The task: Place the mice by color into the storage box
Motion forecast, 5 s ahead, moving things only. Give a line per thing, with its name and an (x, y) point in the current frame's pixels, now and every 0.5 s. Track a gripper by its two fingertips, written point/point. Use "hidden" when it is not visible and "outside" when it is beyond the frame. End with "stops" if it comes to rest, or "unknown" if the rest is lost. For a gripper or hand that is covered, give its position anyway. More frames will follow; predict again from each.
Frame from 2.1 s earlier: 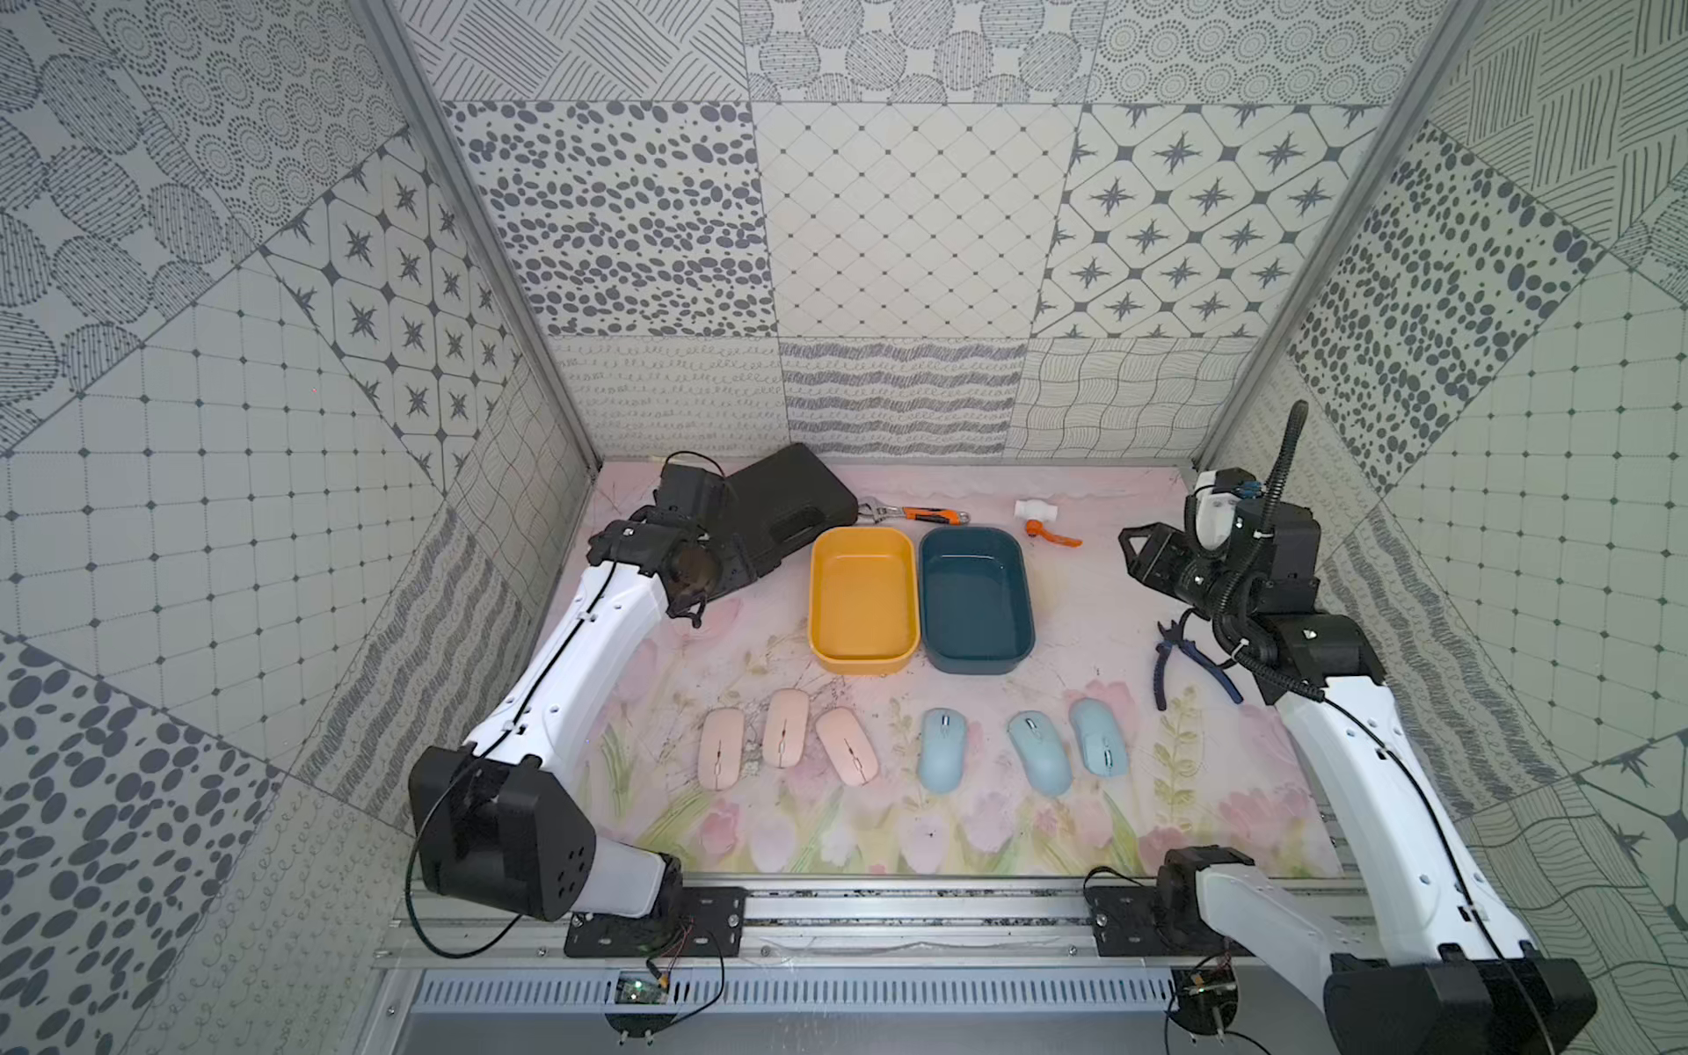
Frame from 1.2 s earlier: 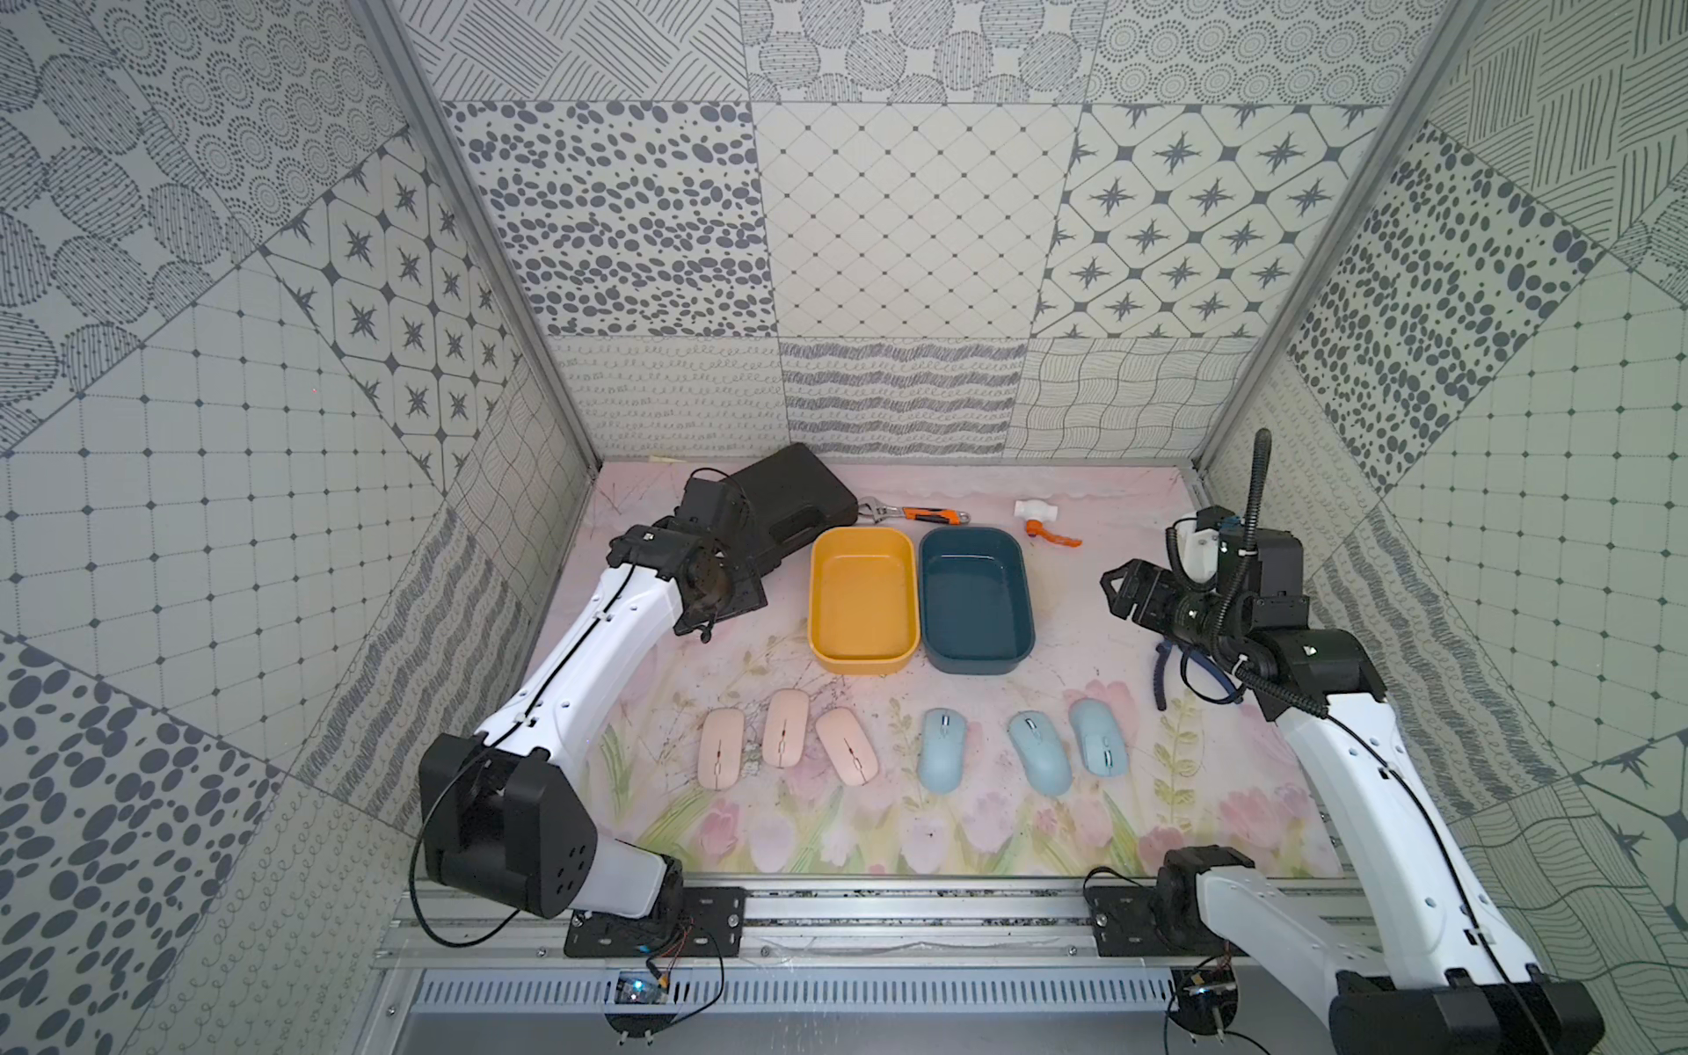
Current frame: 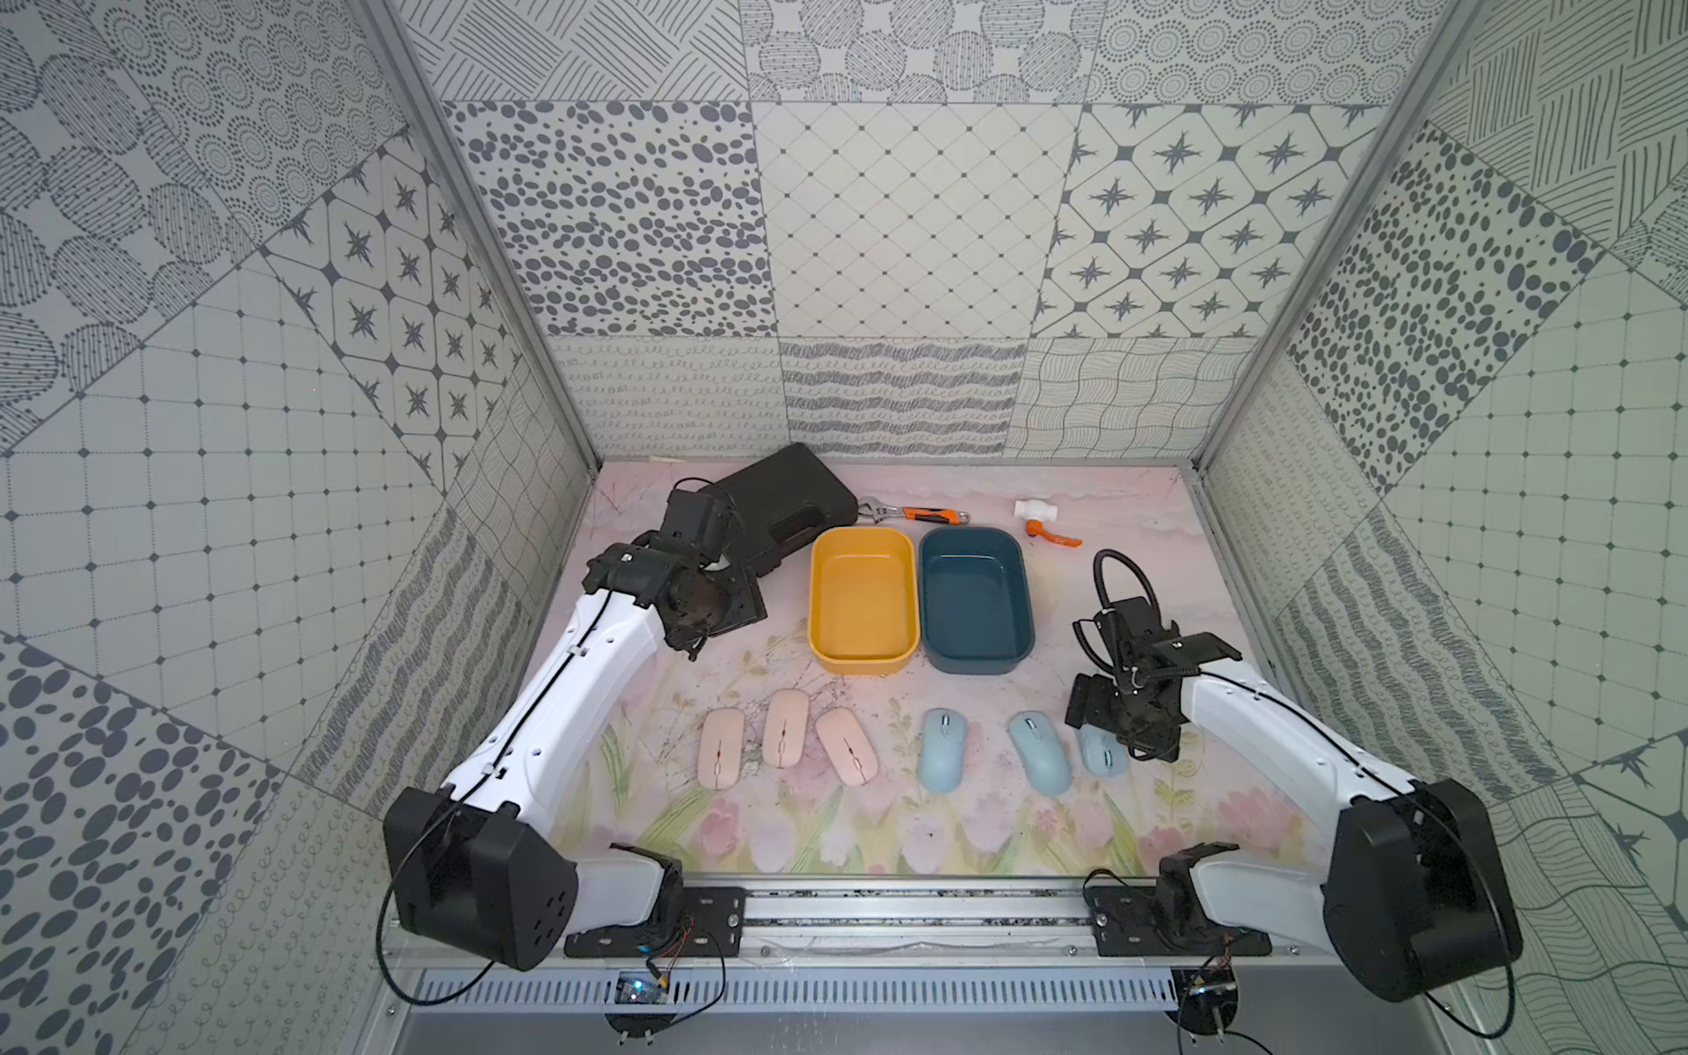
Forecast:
light blue mouse: (1100, 736) (1100, 736) (1099, 736) (1096, 735) (1092, 733) (1097, 736) (1081, 661) (1031, 592) (979, 570) (970, 573) (965, 580)
robot's right gripper: (1075, 723)/(1139, 747) (1067, 727)/(1128, 750) (1067, 726)/(1117, 745) (1069, 727)/(1111, 743) (1068, 725)/(1108, 741) (1070, 725)/(1111, 741) (1063, 645)/(1103, 660) (992, 575)/(1029, 584) (953, 566)/(987, 571) (947, 572)/(982, 576) (939, 559)/(982, 564)

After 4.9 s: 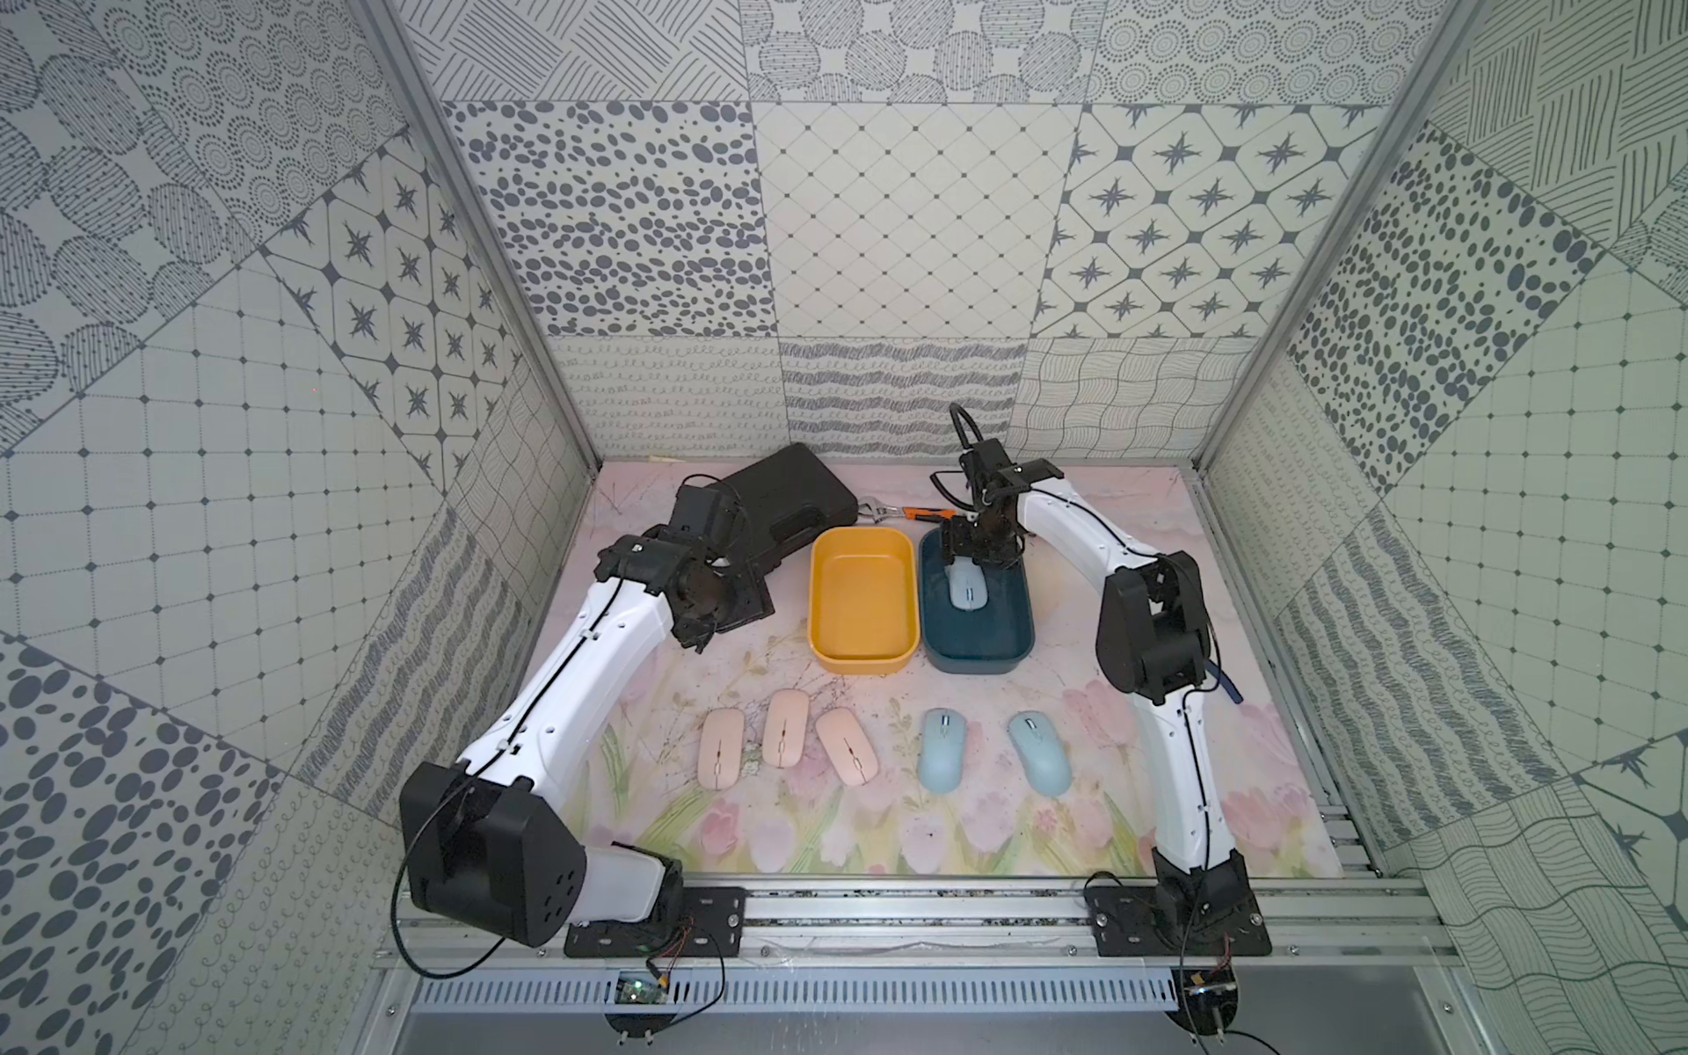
light blue mouse: (1039, 752) (1039, 752) (1039, 752) (1039, 752) (1039, 752) (1042, 755) (1045, 757) (1044, 759) (1023, 699) (994, 617) (981, 589)
robot's right gripper: (939, 561)/(982, 566) (985, 597)/(1037, 604) (1011, 718)/(1076, 718) (1008, 736)/(1072, 738) (999, 727)/(1061, 730) (1008, 743)/(1072, 747) (1012, 752)/(1063, 754) (1019, 756)/(1060, 757) (1011, 720)/(1053, 720) (970, 607)/(1010, 605) (946, 574)/(986, 569)

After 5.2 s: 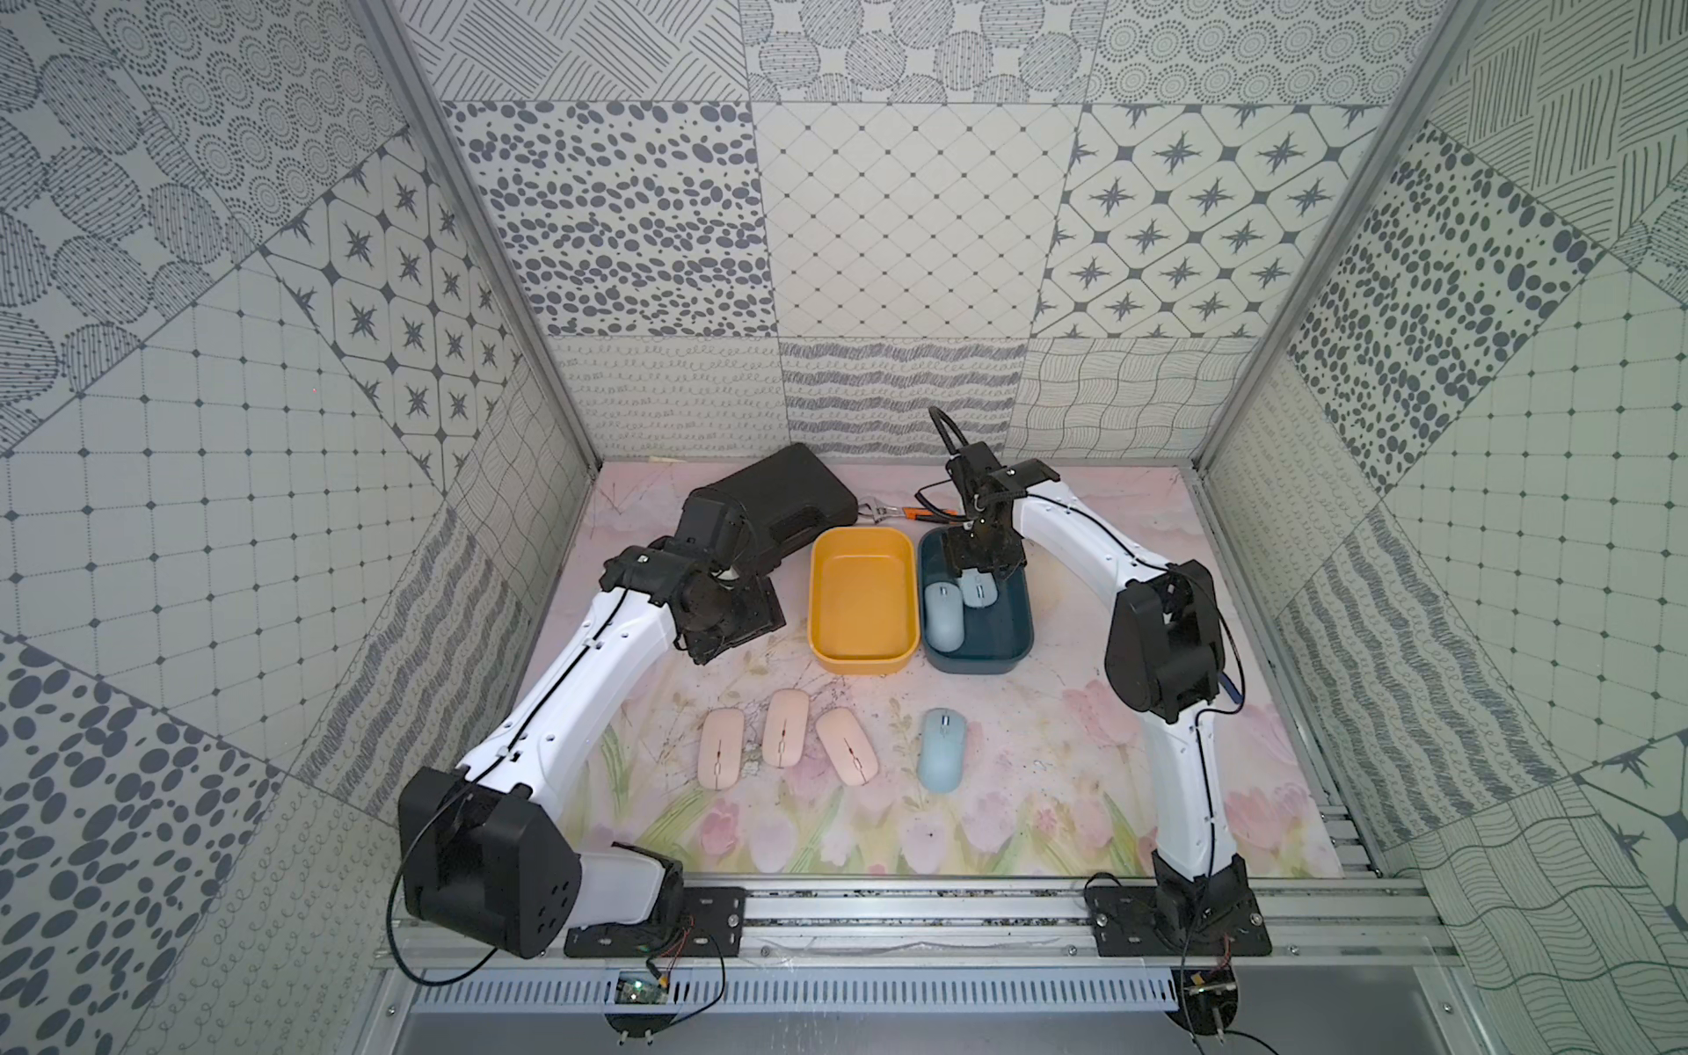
robot's right gripper: (954, 572)/(996, 567) (953, 611)/(1000, 604) (930, 711)/(982, 715) (911, 717)/(963, 727) (916, 723)/(969, 736) (919, 729)/(971, 741) (923, 730)/(965, 740) stops

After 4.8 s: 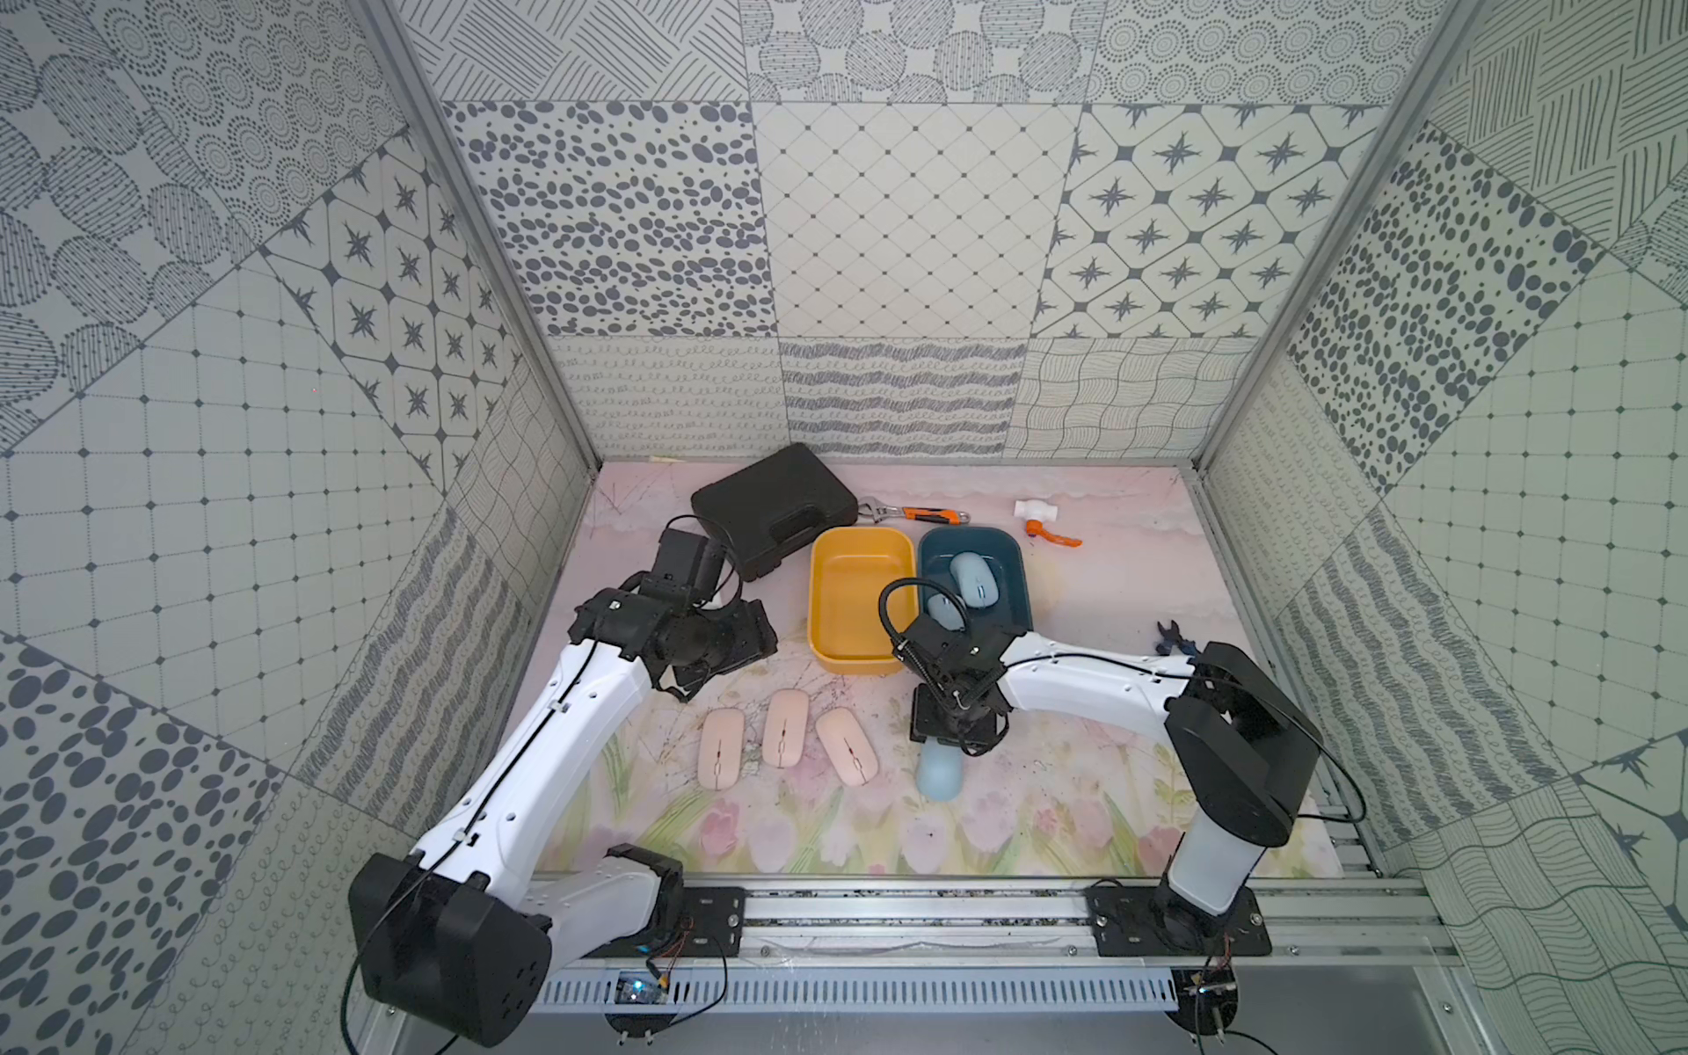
light blue mouse: (939, 760) (942, 749) (955, 704) (978, 635) (981, 611) (981, 620) (986, 628) (994, 633) hidden (994, 633) (994, 633)
robot's left gripper: (725, 662)/(775, 639) (725, 661)/(776, 639) (724, 665)/(775, 642) (723, 664)/(774, 642) (724, 661)/(775, 638) (724, 654)/(775, 631) (721, 648)/(773, 626) (717, 650)/(768, 627) (712, 659)/(764, 635) (692, 671)/(749, 645) (666, 668)/(720, 635)
robot's right gripper: (919, 734)/(961, 741) (922, 724)/(964, 730) (933, 680)/(975, 686) (962, 597)/(1003, 605) (961, 588)/(999, 593) (960, 601)/(997, 605) (957, 575)/(996, 582) (935, 604)/(983, 611) (885, 688)/(932, 684) (841, 746)/(900, 721) (832, 763)/(886, 731)

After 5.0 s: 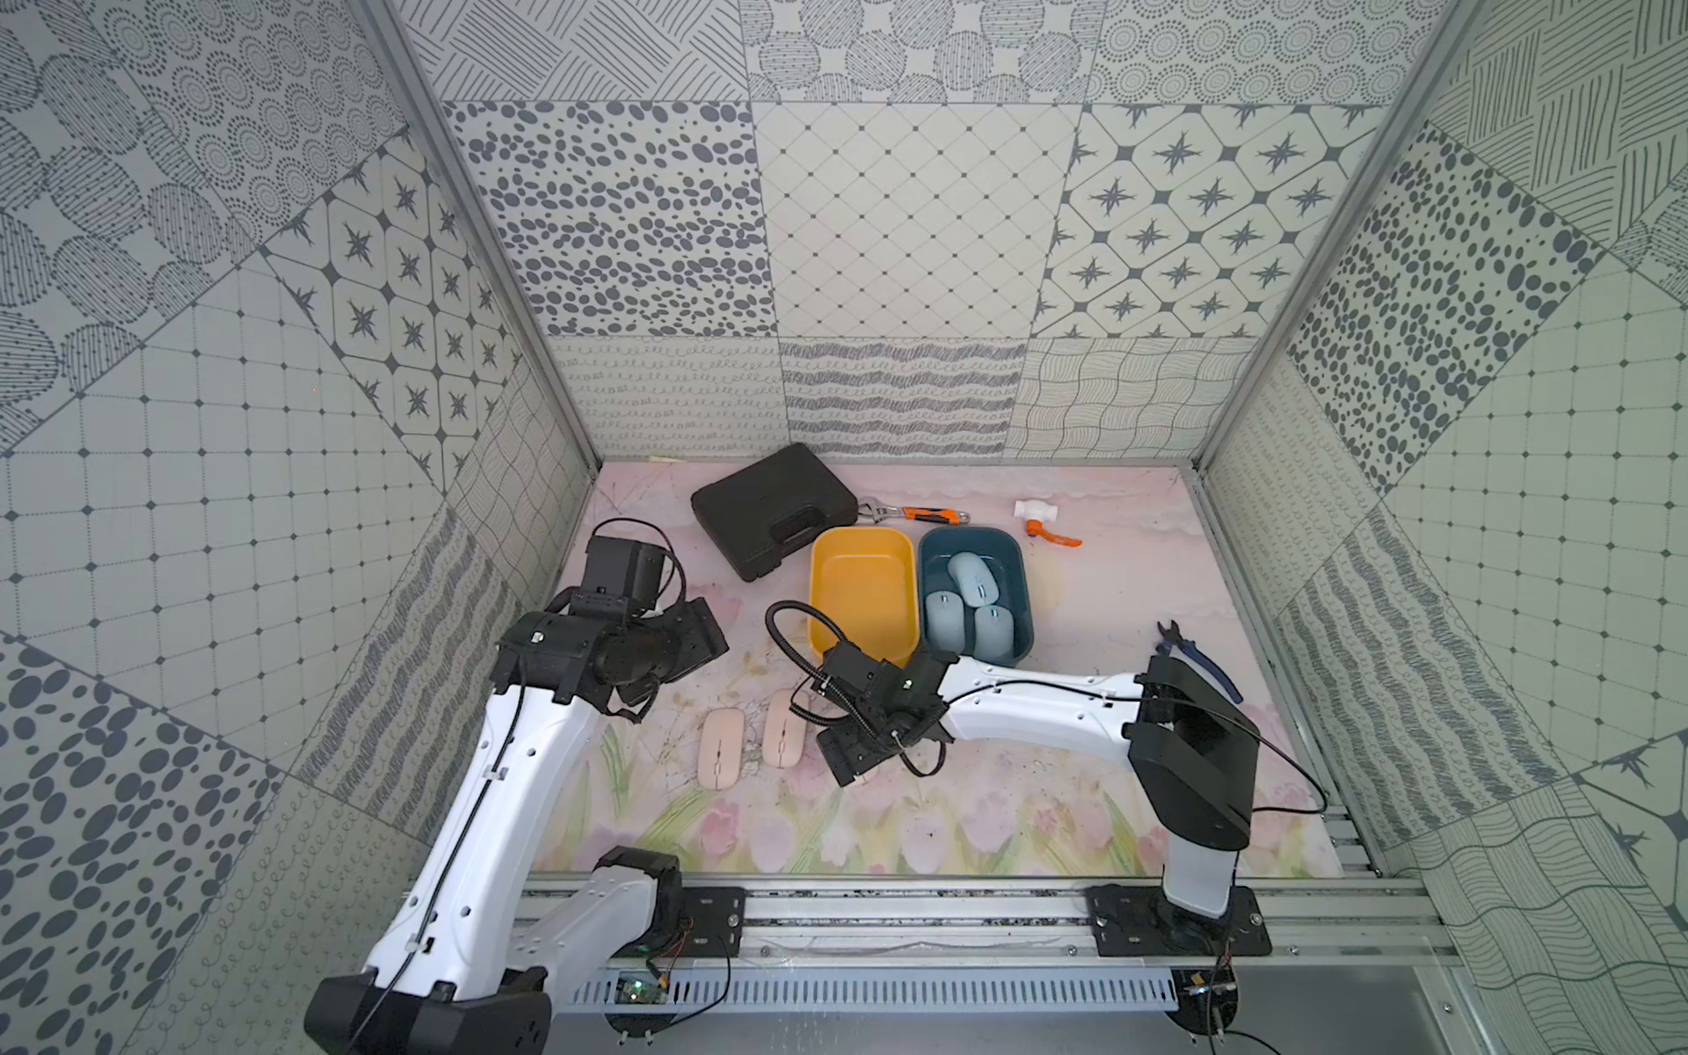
pink mouse: (847, 746) (847, 746) (847, 746) (847, 746) (847, 746) (848, 745) (853, 737) (858, 695) (862, 610) (860, 589) (854, 588)
robot's right gripper: (832, 763)/(887, 731) (827, 763)/(877, 729) (831, 764)/(878, 729) (824, 763)/(869, 728) (829, 759)/(863, 731) (832, 759)/(864, 733) (833, 753)/(866, 726) (838, 692)/(874, 669) (839, 593)/(874, 575) stops

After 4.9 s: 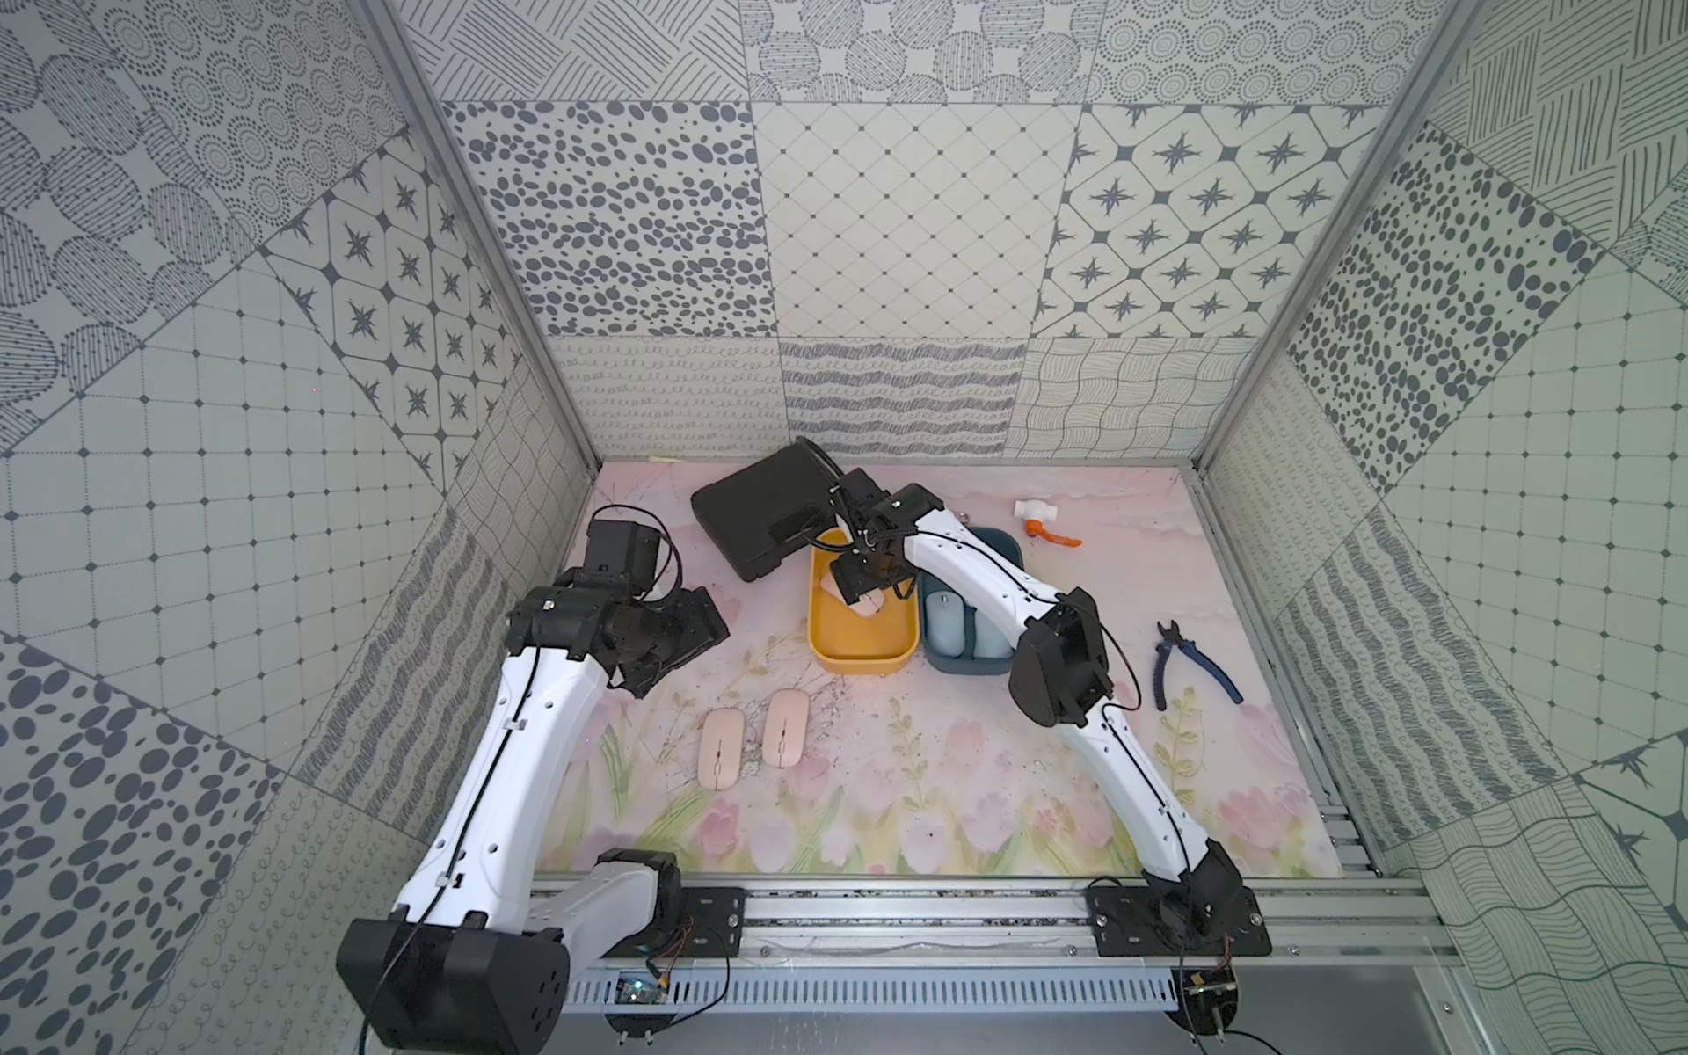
pink mouse: (786, 728) (786, 728) (786, 728) (786, 728) (786, 728) (786, 728) (786, 728) (788, 730) (803, 738) (817, 739) (824, 719)
robot's left gripper: (673, 662)/(725, 628) (665, 653)/(717, 618) (656, 671)/(709, 637) (654, 685)/(707, 650) stops
robot's right gripper: (845, 592)/(888, 573) (800, 644)/(851, 622) (797, 720)/(849, 712) (763, 731)/(815, 729) (761, 741)/(814, 741) (761, 735)/(815, 736) (763, 720)/(809, 721) (769, 723)/(809, 723) (783, 729)/(823, 727) (797, 735)/(838, 730) (801, 719)/(843, 715)

